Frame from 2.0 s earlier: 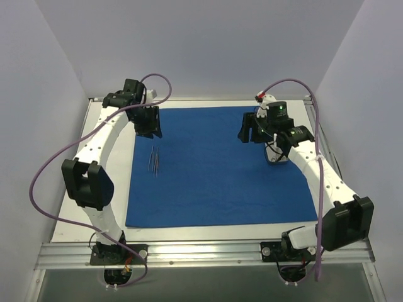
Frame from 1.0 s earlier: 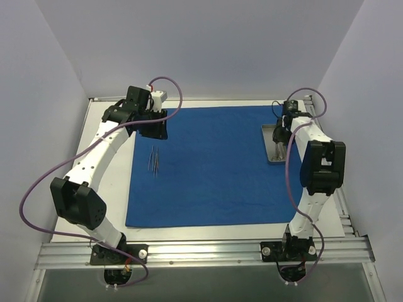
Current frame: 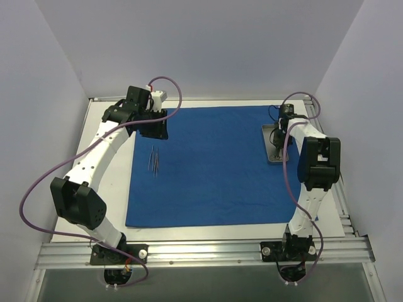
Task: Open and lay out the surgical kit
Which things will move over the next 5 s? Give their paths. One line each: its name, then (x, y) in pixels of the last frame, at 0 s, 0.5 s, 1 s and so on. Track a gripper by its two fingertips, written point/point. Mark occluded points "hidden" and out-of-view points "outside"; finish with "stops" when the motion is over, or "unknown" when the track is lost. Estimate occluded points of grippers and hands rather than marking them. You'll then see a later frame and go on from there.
left gripper: (167, 139)/(162, 139) (168, 139)/(163, 139) (169, 140)/(163, 140) (170, 140)/(164, 140) (170, 140)/(164, 140) (170, 140)/(164, 140) (170, 140)/(164, 140) (171, 141)/(165, 140) (172, 141)/(165, 140) (173, 142)/(164, 140) (176, 142)/(164, 139)
right gripper: (276, 150)/(280, 150) (276, 146)/(280, 147) (275, 146)/(279, 147) (275, 148)/(279, 149) (275, 147)/(278, 148) (274, 147)/(278, 148) (274, 146)/(278, 147) (272, 143)/(279, 145) (271, 145)/(278, 148) (272, 148)/(277, 149) (272, 144)/(277, 145)

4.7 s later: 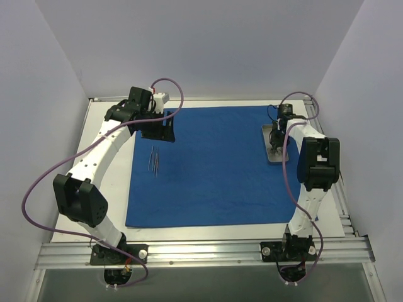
left gripper: (174, 142)/(164, 140) (177, 142)/(164, 139) (179, 142)/(164, 139) (180, 142)/(164, 139) (180, 142)/(165, 140) (180, 142)/(165, 140) (180, 142)/(165, 140) (181, 143)/(166, 140) stops
right gripper: (273, 149)/(276, 150) (272, 140)/(278, 142) (270, 136)/(278, 138) (269, 145)/(278, 147) (269, 149)/(277, 150) (269, 151)/(277, 152) (269, 151)/(276, 152) (272, 149)/(276, 150) (275, 143)/(280, 145) (273, 142)/(279, 144) (270, 146)/(276, 147)

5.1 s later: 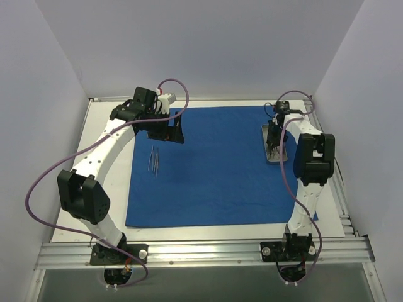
steel ring-handled forceps: (275, 148) (274, 145) (269, 135) (230, 127) (217, 128) (209, 130) (202, 141) (196, 158) (197, 169) (197, 176) (197, 177)
left gripper: (184, 143)/(169, 140) (185, 143)/(170, 140) (191, 142)/(174, 141) (208, 139)/(188, 139) (209, 141)/(193, 141) (206, 143)/(197, 144) (199, 154)/(194, 154) (193, 170)/(191, 170) (193, 179)/(191, 179) (193, 186)/(191, 186) (193, 187)/(190, 187)
right gripper: (269, 147)/(275, 148) (271, 143)/(274, 144) (267, 129)/(269, 130) (228, 121)/(230, 123) (215, 121)/(217, 124) (207, 123)/(210, 125) (209, 130)/(217, 134) (207, 154)/(219, 163) (201, 164)/(209, 175) (195, 172)/(201, 184) (193, 176)/(199, 185)

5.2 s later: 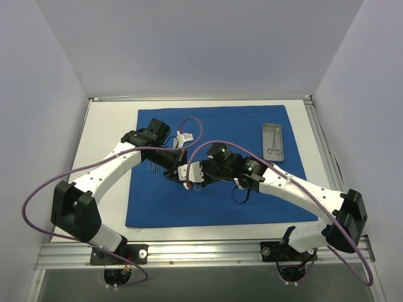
steel ring-handled forceps: (196, 177) (196, 189) (197, 202) (197, 202) (197, 202) (197, 202) (195, 201) (191, 197) (189, 168) (193, 144) (195, 142)
left gripper: (193, 187)/(190, 187) (189, 185)/(184, 184) (188, 182)/(180, 181) (194, 185)/(185, 184) (199, 189)/(191, 188) (201, 193)/(196, 192) (199, 194)/(197, 193) (197, 188)/(195, 188) (194, 158)/(191, 158) (194, 133)/(192, 134) (196, 131)/(193, 131)
right gripper: (193, 177)/(198, 186) (192, 176)/(197, 186) (204, 158)/(212, 174) (227, 143)/(236, 158) (244, 144)/(251, 151) (250, 144)/(256, 148) (250, 144)/(256, 149) (248, 145)/(255, 150) (231, 149)/(243, 152) (205, 149)/(219, 154) (202, 140)/(215, 148)

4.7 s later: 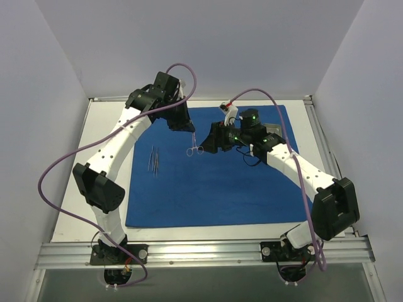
steel ring-handled forceps: (195, 142) (195, 142) (197, 136) (198, 137) (210, 132) (198, 155) (190, 181) (190, 194) (191, 197) hidden hidden
left gripper: (195, 131)/(193, 131) (196, 130)/(193, 131) (198, 124)/(196, 125) (195, 127)/(192, 128) (180, 150)/(166, 155) (184, 156)/(165, 166) (185, 166)/(177, 203) (186, 177)/(179, 220) (188, 183)/(180, 217) (189, 195)/(186, 206) (182, 202)/(180, 206)
right gripper: (200, 147)/(214, 153) (203, 135)/(216, 144) (197, 142)/(211, 148) (197, 144)/(200, 147) (211, 139)/(213, 142) (201, 160)/(203, 163) (194, 183)/(197, 185) (195, 197)/(197, 199) (195, 201)/(198, 203) (196, 202)/(198, 203) (195, 190)/(204, 191)

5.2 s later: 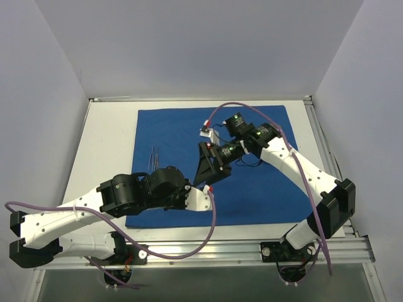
left gripper: (178, 204)/(176, 207) (172, 171)/(169, 171) (172, 157)/(169, 157) (170, 158)/(168, 158) (170, 158)/(167, 158) (169, 159)/(167, 159) (169, 159)/(167, 159) (171, 159)/(165, 159) (173, 154)/(164, 154) (179, 139)/(170, 138) (186, 136)/(178, 135)
right gripper: (195, 184)/(208, 184) (227, 147)/(245, 154) (238, 138)/(258, 145) (239, 138)/(260, 144) (240, 139)/(261, 145) (240, 139)/(261, 145) (240, 139)/(261, 145) (242, 138)/(263, 144) (248, 137)/(268, 142) (265, 137)/(277, 141) (271, 140)/(278, 142)

